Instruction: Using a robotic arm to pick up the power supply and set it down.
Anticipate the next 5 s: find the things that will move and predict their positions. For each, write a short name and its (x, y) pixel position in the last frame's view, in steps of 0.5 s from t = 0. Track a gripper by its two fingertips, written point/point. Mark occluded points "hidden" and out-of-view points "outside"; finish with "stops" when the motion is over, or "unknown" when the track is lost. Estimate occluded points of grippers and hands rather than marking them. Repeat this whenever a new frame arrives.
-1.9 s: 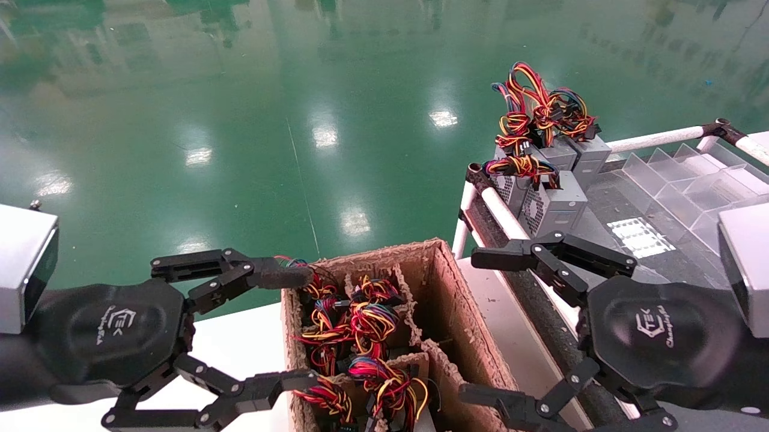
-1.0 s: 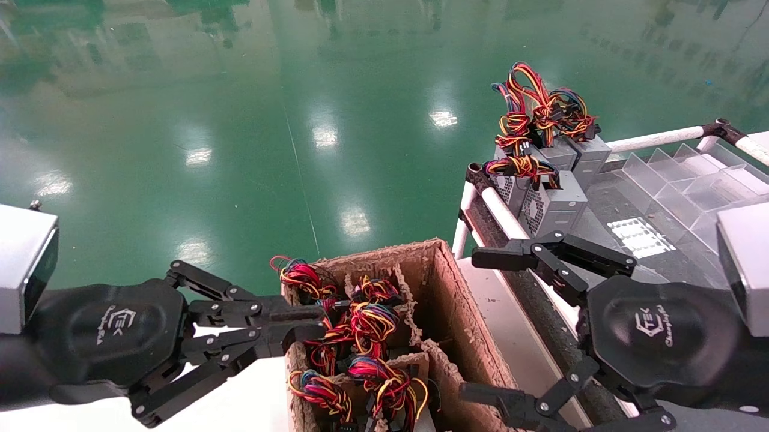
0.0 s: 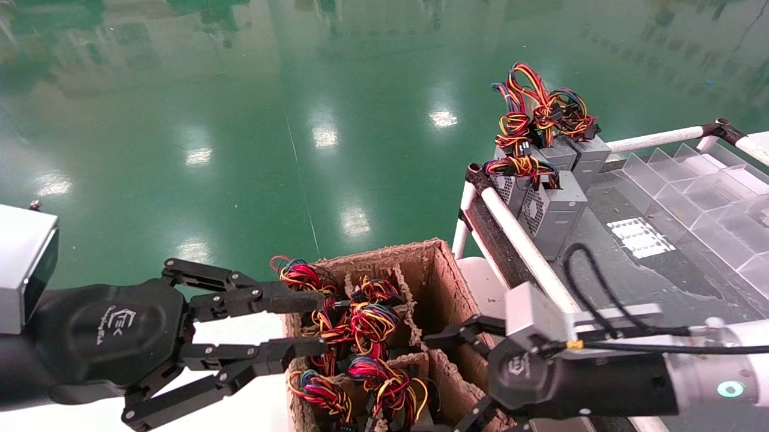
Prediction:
grey power supply with coloured cables: (399, 410) (399, 410) (399, 410) (399, 410) (399, 410) (406, 405) (434, 336) (468, 251) (512, 182) (621, 215) (659, 234)
robot's left gripper: (325, 337)/(326, 315) (319, 364)/(320, 293) (304, 393)/(308, 274) (298, 402)/(304, 268) stops
robot's right gripper: (419, 430)/(428, 355) outside/(388, 366) (363, 431)/(375, 366) (363, 410)/(371, 371) (364, 399)/(367, 386) (379, 378)/(381, 370) (405, 327)/(407, 319) (451, 207)/(453, 199) (549, 55)/(553, 48) (666, 63)/(670, 57) (722, 105)/(726, 100)

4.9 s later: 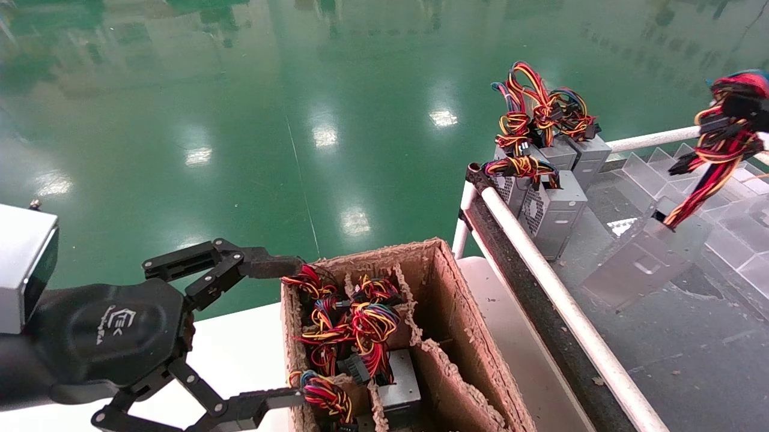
grey power supply with coloured cables: (662, 235) (646, 231) (631, 228) (616, 221) (603, 207) (595, 195) (586, 188) (574, 184) (577, 187) (577, 188) (577, 194)
robot's right gripper: (717, 101)/(722, 96) (703, 114)/(707, 110) (674, 117)/(678, 114) (654, 120)/(659, 116) (621, 107)/(626, 104) (601, 100)/(605, 97) (575, 91)/(580, 88) (561, 96)/(565, 93) (570, 101)/(574, 97) (576, 96)/(588, 87) (565, 101)/(591, 80)

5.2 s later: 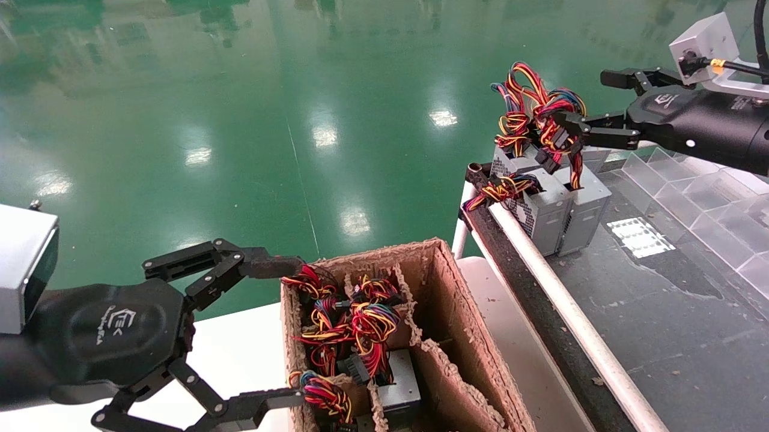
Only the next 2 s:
robot's right gripper: (559, 113)/(591, 87) (567, 130)/(604, 99) (595, 89)/(639, 64) (604, 69)/(650, 44) (574, 96)/(614, 62)

